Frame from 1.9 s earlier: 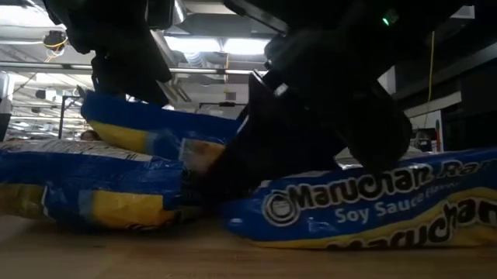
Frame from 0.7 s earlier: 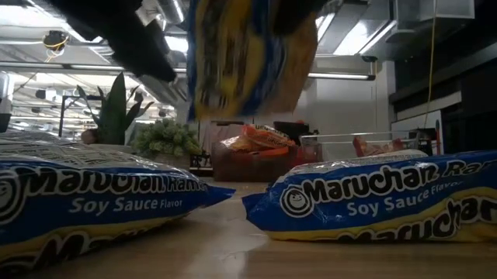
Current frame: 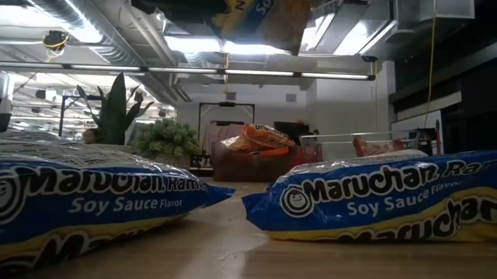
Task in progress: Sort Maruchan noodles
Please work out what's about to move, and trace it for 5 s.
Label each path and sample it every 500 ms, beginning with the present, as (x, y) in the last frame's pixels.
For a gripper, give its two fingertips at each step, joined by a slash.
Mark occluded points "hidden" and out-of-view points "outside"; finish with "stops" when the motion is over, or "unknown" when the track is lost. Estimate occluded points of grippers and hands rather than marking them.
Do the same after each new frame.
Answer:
blue soy sauce ramen packet: (260, 4) (256, 6) (244, 6) (253, 4) (295, 0) (365, 0) hidden hidden hidden hidden hidden
robot's left gripper: (236, 20)/(230, 11) (235, 7)/outside (246, 2)/outside outside outside outside outside outside outside outside outside

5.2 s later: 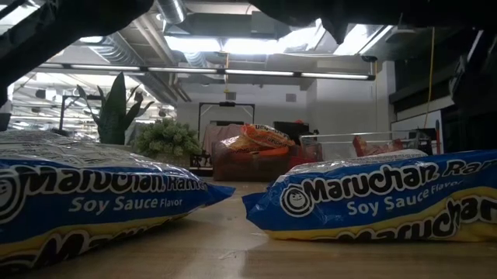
blue soy sauce ramen packet: (85, 200) (85, 200) (85, 200) (85, 200) (85, 200) (85, 200) (85, 200) (85, 200) (86, 199) (77, 190) (79, 144)
blue soy sauce ramen packet: (387, 199) (387, 199) (387, 199) (387, 199) (387, 199) (387, 199) (387, 199) (387, 199) (387, 199) (378, 197) (369, 194)
robot's left gripper: outside outside outside outside (292, 93)/(297, 68) outside (22, 97)/outside outside outside (6, 203)/(15, 179) (31, 199)/(36, 175)
robot's right gripper: outside outside outside outside outside outside outside (147, 39)/(131, 37) (144, 148)/(111, 96) (124, 216)/(114, 143) (152, 168)/(149, 136)

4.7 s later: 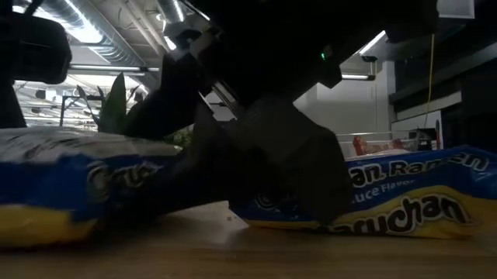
blue soy sauce ramen packet: (70, 184) (85, 116) hidden hidden hidden hidden hidden hidden hidden hidden hidden
robot's left gripper: (33, 200)/(42, 175) (17, 167)/(8, 132) outside (178, 12)/outside outside outside outside outside outside outside outside
robot's right gripper: (130, 199)/(125, 142) (150, 152)/(146, 137) outside/(194, 2) outside outside outside outside outside outside outside outside

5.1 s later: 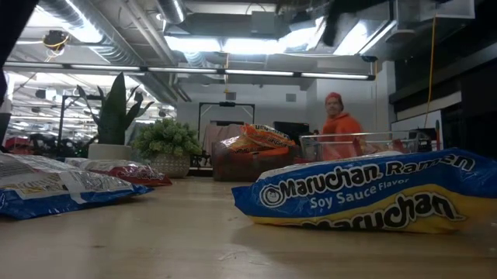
red ramen packet: (115, 174) (115, 174) (115, 174) (115, 174) (115, 174) (115, 174) (115, 174) (115, 174) (115, 174) (121, 174) (128, 174)
robot's left gripper: outside outside outside outside outside outside outside outside (114, 67)/(125, 56) (87, 170)/(107, 161) (97, 188)/(118, 172)
robot's right gripper: outside outside outside outside outside outside outside outside/(371, 3) (291, 30)/(293, 53) (266, 55)/(271, 76) (243, 72)/(251, 91)

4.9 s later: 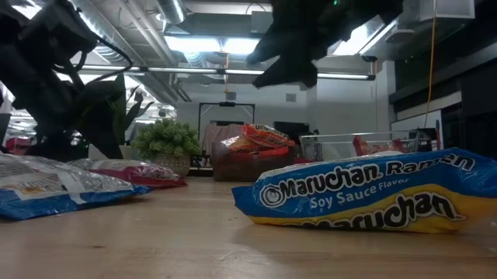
red ramen packet: (126, 175) (136, 167) (149, 148) (170, 89) (191, 29) (217, 21) (251, 42) (294, 78) (306, 111) (313, 132) (317, 139)
robot's left gripper: (94, 189)/(115, 174) (117, 173)/(124, 166) (156, 132)/(156, 132) (183, 59)/(183, 59) (184, 14)/(184, 14) outside (248, 21)/(248, 21) (296, 61)/(296, 61) (316, 101)/(316, 101) (310, 108)/(310, 108) (315, 111)/(317, 110)
robot's right gripper: (249, 60)/(256, 81) (236, 102)/(246, 118) (229, 32)/(236, 56) (257, 24)/(267, 50) (238, 5)/(251, 39) outside outside outside outside outside outside

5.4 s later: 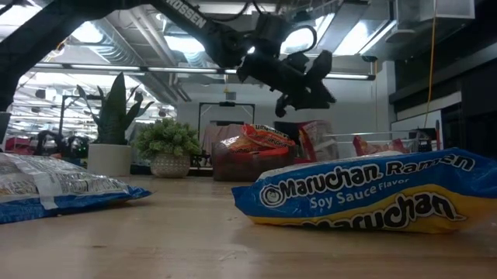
red ramen packet: (318, 145) (318, 145) (330, 146) (339, 147) (340, 148) (343, 149) (350, 151) (357, 154) (357, 158) stops
clear plastic bin: (367, 157) (367, 157) (367, 157) (367, 157) (367, 157) (368, 157) (376, 157) (384, 157) stops
red ramen packet: (380, 155) (380, 155) (382, 155) (384, 155) (384, 155) (385, 155) (392, 155) (399, 156) stops
robot's left gripper: (330, 105)/(335, 101) (296, 108)/(296, 108) (323, 127)/(323, 127) (343, 94)/(343, 94) (300, 61)/(300, 61) (295, 63)/(295, 63) (292, 67)/(292, 67) (289, 71)/(289, 71) (286, 67)/(286, 67) (264, 21)/(264, 21) (228, 1)/outside
robot's right gripper: outside outside outside (348, 40)/(365, 50) (347, 127)/(366, 130) (338, 108)/(358, 116) (355, 147)/(370, 147) (360, 123)/(372, 127) (362, 152)/(373, 152) (350, 88)/(355, 99) (379, 110)/(389, 135)

